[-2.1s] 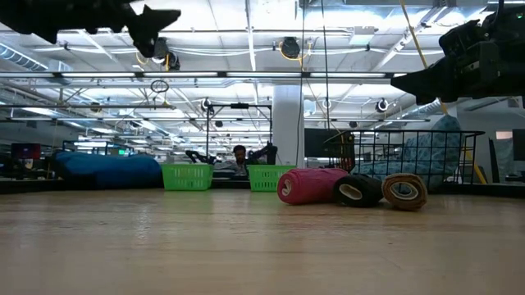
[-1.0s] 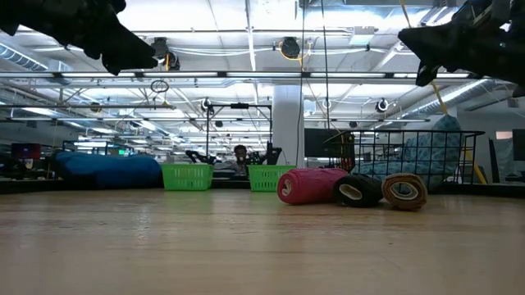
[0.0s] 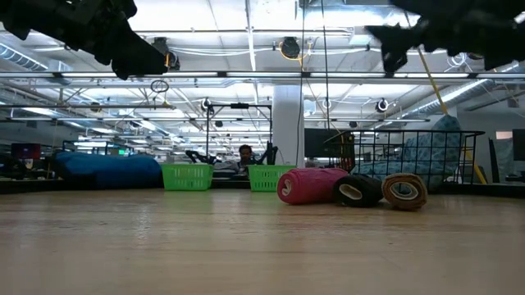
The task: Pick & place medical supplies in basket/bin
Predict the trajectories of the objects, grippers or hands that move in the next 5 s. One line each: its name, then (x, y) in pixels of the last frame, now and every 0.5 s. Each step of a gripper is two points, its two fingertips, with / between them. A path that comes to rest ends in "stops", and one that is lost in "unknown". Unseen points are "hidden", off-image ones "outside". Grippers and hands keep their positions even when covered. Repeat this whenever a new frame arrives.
tan bandage roll: (404, 191) (403, 189) (401, 186) (400, 185) (398, 188) (367, 129) (327, 105) (305, 112) (292, 108) (289, 96) (290, 97)
robot's left gripper: (171, 70)/(167, 59) (171, 70)/(168, 58) (171, 72)/(170, 61) (171, 72)/(170, 61) (170, 73)/(170, 60) (178, 51)/(178, 35) (208, 59)/(215, 42) (278, 58)/(285, 43) (300, 94)/(307, 87) (287, 104)/(295, 98) (289, 103)/(290, 101)
robot's right gripper: (385, 7)/(366, 31) (390, 158)/(367, 164) (423, 214)/(391, 207) (436, 222)/(404, 215) (416, 210)/(399, 207) (382, 153)/(371, 152) (331, 123)/(329, 124) (314, 145)/(314, 145) (297, 131)/(298, 131) (298, 118)/(298, 118) (301, 120)/(302, 123)

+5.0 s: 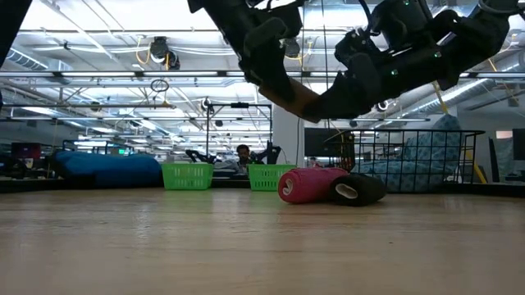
tan bandage roll: (290, 97) (305, 91) (287, 49) (280, 53) (275, 57) (277, 59) (277, 60) (275, 54) (276, 63) (277, 73) (277, 75)
robot's left gripper: (289, 103)/(290, 101) (304, 95)/(305, 93) (291, 54)/(291, 50) (281, 57)/(282, 52) (280, 64)/(280, 59) (280, 66)/(280, 61) (280, 64)/(281, 58) (269, 73)/(270, 67) (251, 36)/(255, 16) (263, 70)/(264, 56) (275, 79)/(277, 66)
robot's right gripper: (301, 120)/(302, 123) (340, 136)/(340, 138) (350, 115)/(351, 119) (330, 82)/(332, 91) (305, 57)/(306, 72) (298, 57)/(298, 72) (296, 63)/(296, 69) (296, 69)/(296, 70) (297, 76)/(297, 77) (297, 80)/(297, 81) (297, 82)/(297, 83)

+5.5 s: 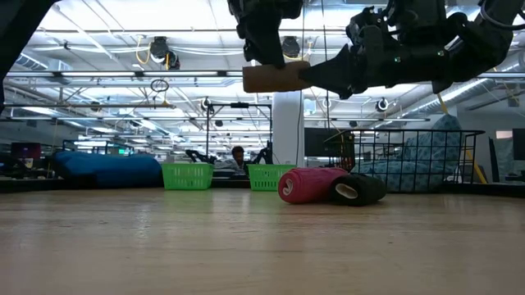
tan bandage roll: (277, 77) (288, 80) (293, 93) (275, 134) (274, 142) (276, 151) hidden hidden hidden hidden hidden
black bandage roll: (358, 189) (358, 189) (358, 189) (358, 189) (358, 189) (358, 189) (358, 189) (358, 189) (358, 189) (363, 190) (373, 191)
robot's left gripper: (280, 75)/(281, 69) (287, 73)/(288, 72) (296, 90)/(297, 89) (271, 134)/(274, 131) (275, 139)/(278, 136) (277, 147)/(280, 144) (274, 149)/(283, 140) (283, 133)/(292, 120) (289, 70)/(295, 55) (285, 62)/(293, 49) (283, 66)/(291, 54)
robot's right gripper: (297, 82)/(297, 83) (303, 85)/(304, 89) (328, 79)/(329, 83) (330, 81)/(330, 84) (328, 76)/(329, 79) (328, 72)/(328, 76) (328, 73)/(328, 76) (329, 76)/(329, 80) (331, 84)/(331, 87) (357, 146)/(349, 150) (360, 197)/(346, 197)

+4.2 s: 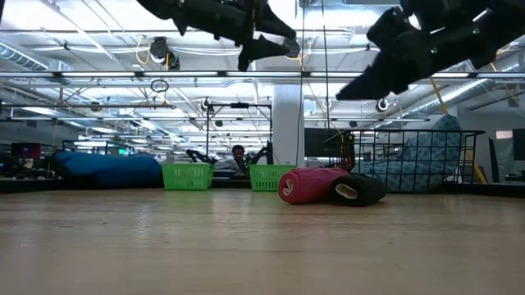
black bandage roll: (358, 189) (367, 190) (377, 192) (386, 193) (394, 193) (405, 188) (380, 155) (320, 112) (304, 108) (302, 109) (300, 110)
pink bandage roll: (314, 186) (319, 187) (324, 188) (328, 189) (331, 189) stops
robot's left gripper: (291, 50)/(296, 33) (284, 64)/(292, 52) (283, 66)/(291, 54) (283, 67)/(291, 55) (279, 78)/(287, 67) (280, 75)/(288, 65) (281, 74)/(289, 63) (288, 63)/(296, 50) (297, 75)/(305, 62) (305, 110)/(314, 101) (303, 112)/(311, 105)
robot's right gripper: (339, 98)/(337, 101) (358, 170)/(348, 174) (367, 199)/(352, 202) (398, 194)/(378, 204) (423, 219)/(403, 223) (429, 217)/(417, 220) (377, 148)/(374, 148) (333, 114)/(333, 113) (314, 115)/(314, 114) (315, 122)/(316, 121) (313, 116)/(313, 115)

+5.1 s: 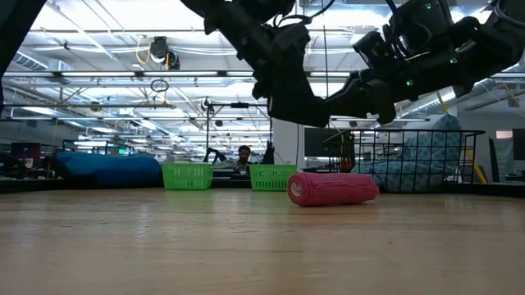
black bandage roll: (299, 110) (303, 110) (281, 111) (270, 128) (259, 140) hidden hidden hidden hidden hidden hidden
pink bandage roll: (333, 189) (333, 189) (333, 189) (333, 189) (333, 189) (333, 189) (333, 189) (333, 189) (333, 189) (340, 187) (327, 164)
robot's left gripper: (305, 110)/(313, 103) (303, 114)/(305, 112) (289, 108)/(291, 106) (268, 132)/(271, 130) (261, 136)/(269, 131) (258, 138)/(272, 128) (269, 105)/(281, 93) (241, 51)/(253, 40) (243, 62)/(255, 51) (242, 63)/(255, 52) (244, 71)/(257, 60)
robot's right gripper: (313, 115)/(313, 114) (317, 109)/(318, 109) (345, 89)/(347, 92) (348, 96)/(349, 97) (346, 90)/(347, 92) (346, 90)/(347, 92) (346, 90)/(348, 93) (335, 85)/(331, 93) (342, 164)/(327, 163) (359, 204)/(340, 201) (341, 180)/(337, 179)

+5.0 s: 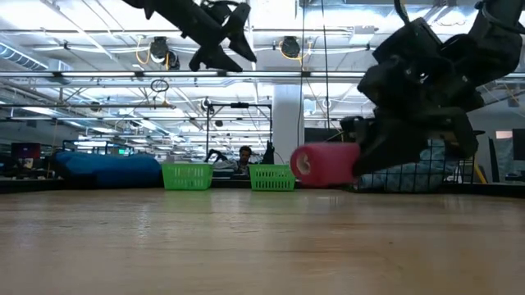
pink bandage roll: (327, 164) (312, 136) (304, 121) (300, 118) (294, 109) (280, 106) (276, 130) (275, 145) (275, 158) (275, 163) (275, 163)
robot's left gripper: (244, 71)/(257, 60) (254, 95)/(266, 84) (302, 90)/(312, 75) (298, 126)/(310, 119) (297, 102)/(300, 99) (286, 108)/(290, 105) (276, 134)/(282, 129) (272, 142)/(282, 131) (275, 136)/(289, 121) (276, 126)/(289, 110) (262, 120)/(277, 111)
robot's right gripper: (341, 180)/(337, 179) (320, 132)/(320, 131) (320, 137)/(319, 136) (317, 132)/(317, 131) (316, 121)/(317, 123) (342, 101)/(342, 105) stops

